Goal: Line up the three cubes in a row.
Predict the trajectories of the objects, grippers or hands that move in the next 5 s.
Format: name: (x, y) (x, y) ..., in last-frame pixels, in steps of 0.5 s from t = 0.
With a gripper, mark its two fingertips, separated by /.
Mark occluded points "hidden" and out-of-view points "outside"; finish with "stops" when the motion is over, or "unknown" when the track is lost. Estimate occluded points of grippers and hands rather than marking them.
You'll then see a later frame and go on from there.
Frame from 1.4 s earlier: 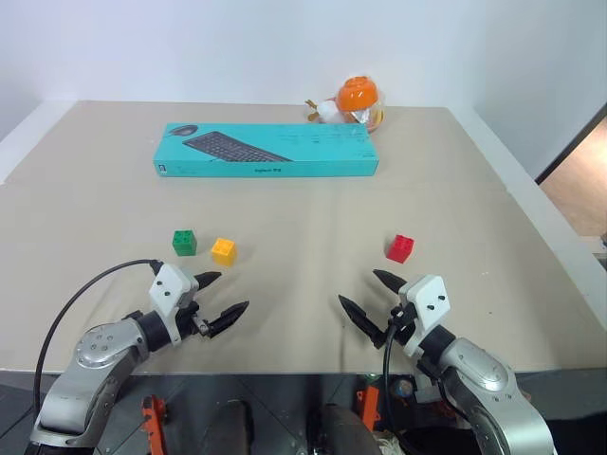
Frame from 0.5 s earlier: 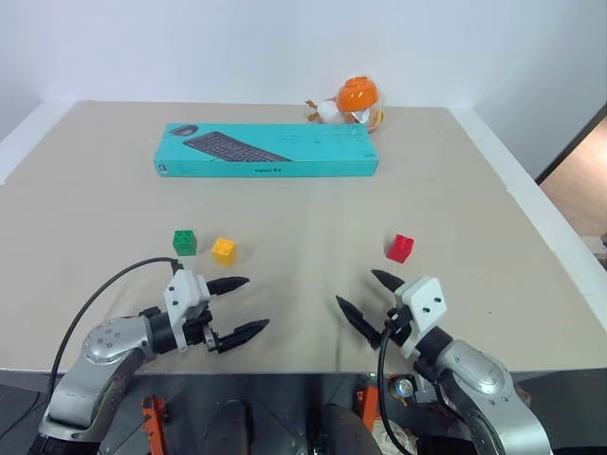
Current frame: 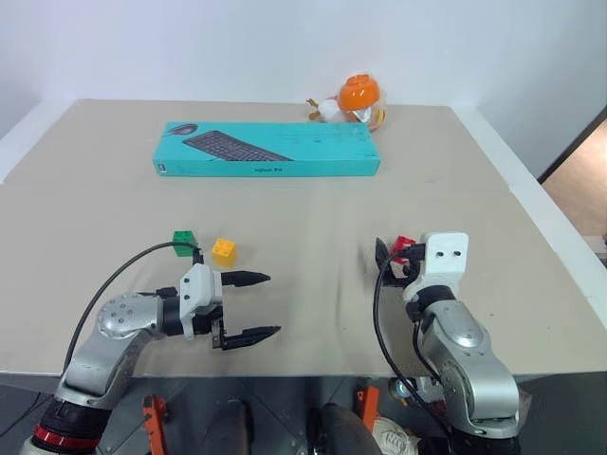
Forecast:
red cube: (400, 248) (399, 248) (398, 248) (377, 228) (303, 264) (311, 271) (318, 275) stops
left gripper: (271, 278)/(282, 327) (274, 278)/(284, 328) (277, 279)/(287, 329) (273, 277)/(285, 325) (259, 281)/(274, 326) (244, 281)/(262, 325) (244, 277)/(262, 320) (204, 256)/(237, 288) (131, 241)/(177, 248) (136, 242)/(180, 244) (157, 242)/(195, 246)
right gripper: (419, 239)/(377, 237) (415, 240)/(380, 240) (411, 242)/(382, 242) (387, 224)/(363, 229) (302, 249)/(292, 272) (306, 256)/(302, 279) (307, 257)/(307, 290) (307, 229)/(303, 270) (300, 229)/(293, 274) (302, 229)/(294, 275) (305, 227)/(297, 273)

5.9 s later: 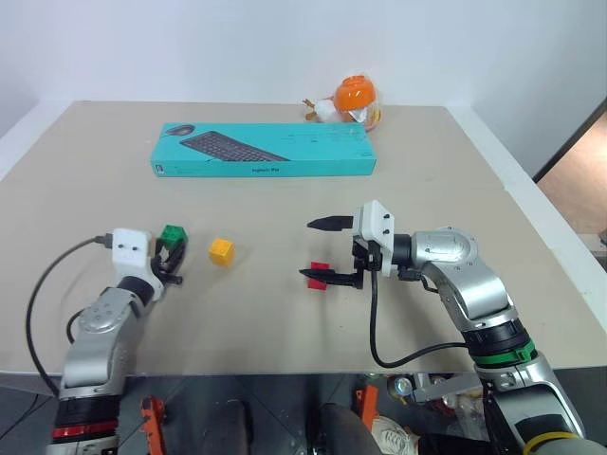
green cube: (173, 238) (218, 239) (258, 260) (271, 273) stops
left gripper: (159, 239)/(183, 240) (211, 232)/(225, 246) (256, 250)/(261, 270) (270, 263)/(273, 282) (270, 263)/(274, 282) (271, 265)/(275, 285) (274, 259)/(278, 295) (265, 233)/(277, 272) (225, 218)/(242, 253) (221, 220)/(235, 254) (226, 230)/(238, 260)
right gripper: (306, 225)/(299, 271) (316, 232)/(309, 279) (327, 237)/(317, 285) (331, 240)/(321, 287) stops

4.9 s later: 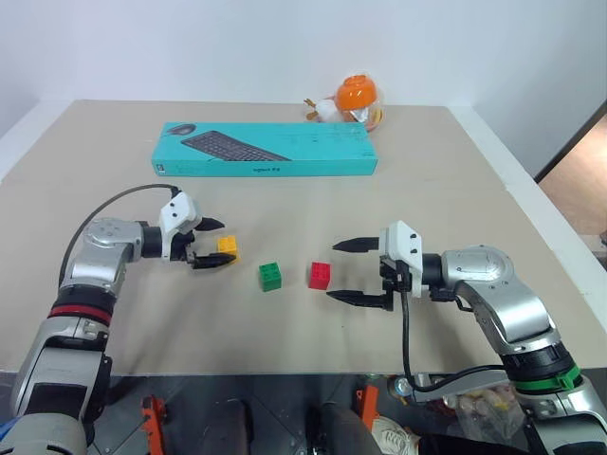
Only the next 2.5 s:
yellow cube: (228, 249) (229, 248) (225, 260) (221, 275) (220, 286) (222, 283)
left gripper: (226, 226)/(237, 257) (228, 240)/(238, 261) (224, 252)/(233, 272) (220, 266)/(229, 288) (220, 277)/(227, 299) (226, 270)/(230, 302)
right gripper: (332, 247)/(326, 293) (334, 231)/(322, 272) (333, 230)/(322, 272) (332, 233)/(322, 275) (333, 235)/(323, 278) (336, 240)/(326, 282)

